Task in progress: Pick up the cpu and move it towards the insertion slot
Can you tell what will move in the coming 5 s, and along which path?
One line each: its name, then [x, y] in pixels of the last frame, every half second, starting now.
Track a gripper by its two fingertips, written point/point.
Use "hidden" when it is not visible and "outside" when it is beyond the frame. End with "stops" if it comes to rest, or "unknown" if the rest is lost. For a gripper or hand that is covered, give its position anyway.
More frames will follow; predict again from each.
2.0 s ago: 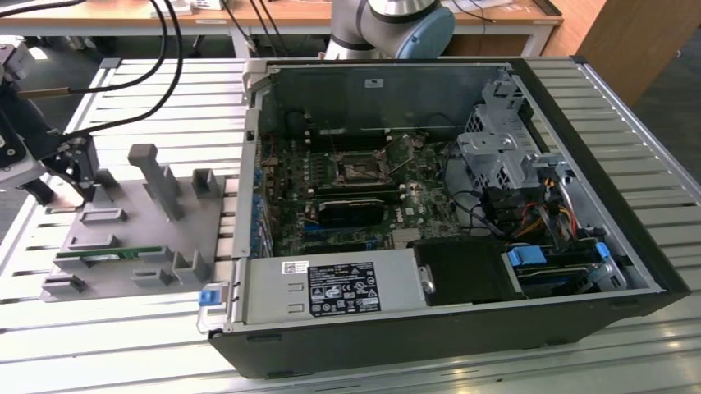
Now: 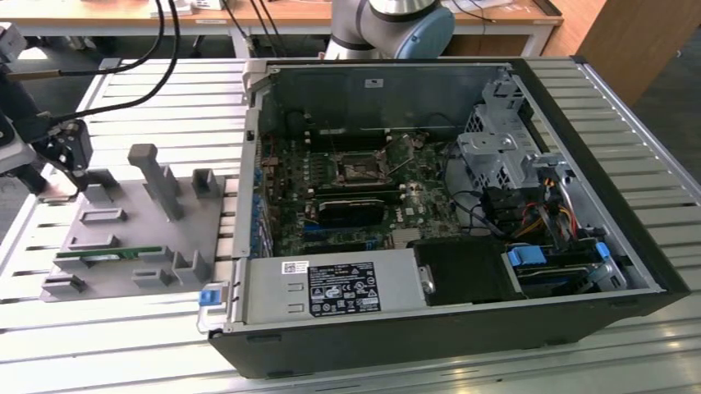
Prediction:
square silver CPU chip: [58, 189] [56, 186] [55, 183] [53, 179] [50, 176] [48, 172] [44, 168] [41, 164] [39, 159] [35, 155] [32, 151]
black two-finger gripper: [38, 192]/[82, 187] [36, 188]/[81, 184] [34, 185]/[80, 180] [32, 182]/[78, 177] [30, 178]/[74, 174] [27, 174]/[72, 170] [24, 170]/[70, 166] [20, 166]/[68, 162] [17, 162]/[65, 158] [13, 158]/[62, 153] [10, 154]/[59, 148]

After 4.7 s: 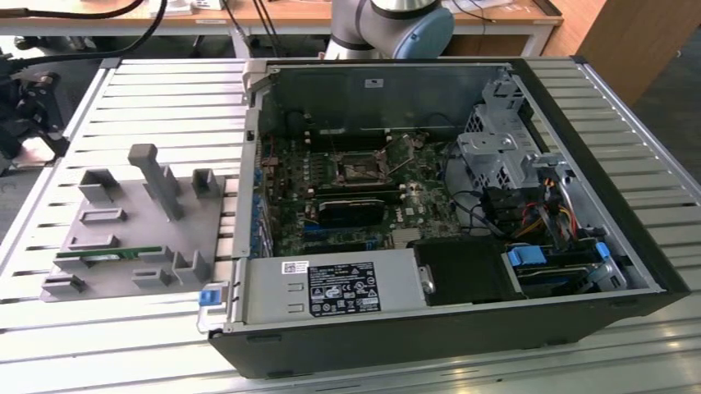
square silver CPU chip: [34, 153] [31, 149] [27, 144] [25, 139] [22, 134] [19, 129] [18, 125] [18, 122] [19, 119] stops
black two-finger gripper: [12, 156]/[61, 151] [9, 152]/[58, 147] [5, 147]/[55, 142] [4, 142]/[52, 137] [2, 137]/[49, 133] [1, 132]/[47, 128] [0, 128]/[45, 124] [0, 125]/[46, 121] [0, 123]/[46, 118] stops

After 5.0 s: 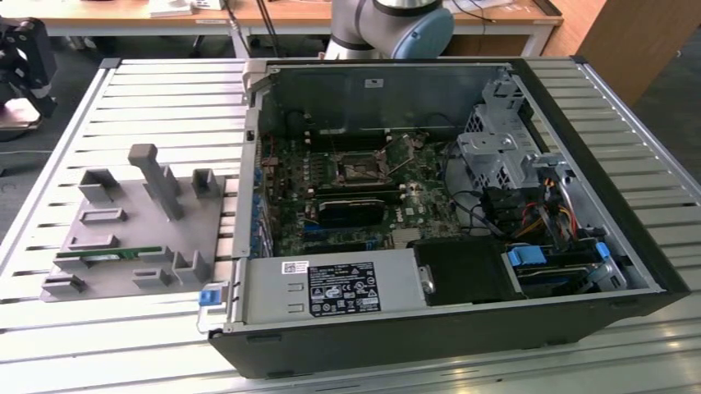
square silver CPU chip: [20, 114] [26, 113] [33, 113] [40, 112] [46, 112] [52, 111] [58, 110] [63, 109] [68, 108] [74, 107] [82, 107]
black two-finger gripper: [0, 117]/[47, 113] [5, 117]/[54, 112] [11, 116]/[60, 112] [18, 115]/[67, 111] [24, 114]/[74, 111] [31, 114]/[81, 110] [36, 112]/[85, 109] [41, 111]/[90, 108] [46, 110]/[94, 107] [52, 109]/[101, 107] [60, 109]/[108, 107]

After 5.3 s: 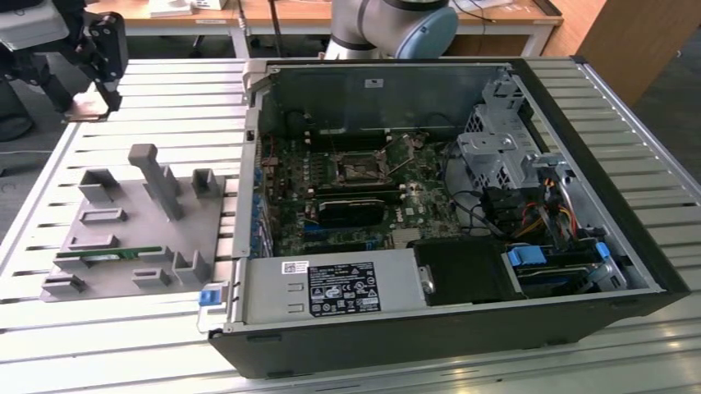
square silver CPU chip: [87, 107] [95, 107] [103, 107] [111, 106] [119, 106] [128, 106] [138, 105] [148, 104] [158, 104] [167, 103] [177, 101]
black two-finger gripper: [65, 109]/[113, 107] [73, 109]/[121, 107] [81, 109]/[129, 106] [89, 108]/[137, 106] [97, 108]/[146, 105] [106, 108]/[154, 105] [116, 107]/[163, 105] [126, 107]/[172, 104] [136, 106]/[182, 104] [145, 105]/[191, 103] [155, 104]/[201, 102]

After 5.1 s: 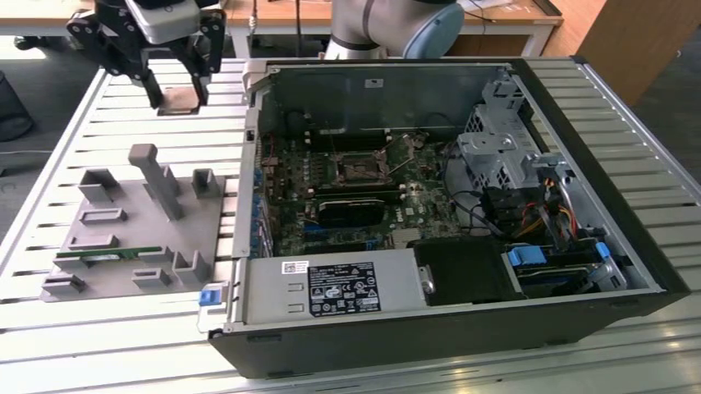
square silver CPU chip: [179, 101] [187, 99] [196, 98] [204, 95] [212, 93] [220, 90] [227, 88] [235, 85] [243, 84] [251, 83] [259, 82]
black two-finger gripper: [157, 104]/[203, 102] [165, 103]/[211, 100] [174, 101]/[219, 99] [182, 98]/[227, 96] [191, 96]/[235, 94] [199, 94]/[243, 92] [207, 92]/[251, 89] [215, 90]/[259, 86] [223, 88]/[266, 85] [231, 87]/[273, 84] [239, 86]/[281, 84]

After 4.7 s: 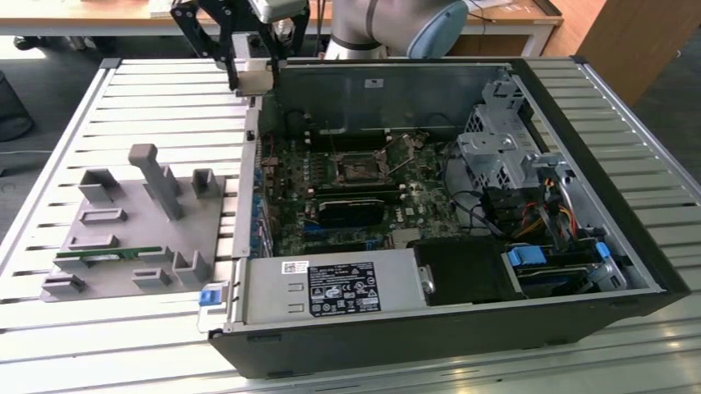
square silver CPU chip: [254, 83] [262, 81] [269, 80] [275, 80] [282, 78] [290, 77] [297, 76] [304, 75] [311, 74] [317, 73] [324, 72]
black two-finger gripper: [234, 86]/[276, 84] [242, 86]/[284, 83] [248, 84]/[291, 82] [254, 83]/[297, 81] [262, 82]/[304, 80] [269, 81]/[311, 79] [276, 80]/[318, 79] [283, 79]/[325, 78] [290, 78]/[332, 77] [297, 78]/[338, 76] [304, 77]/[345, 76]

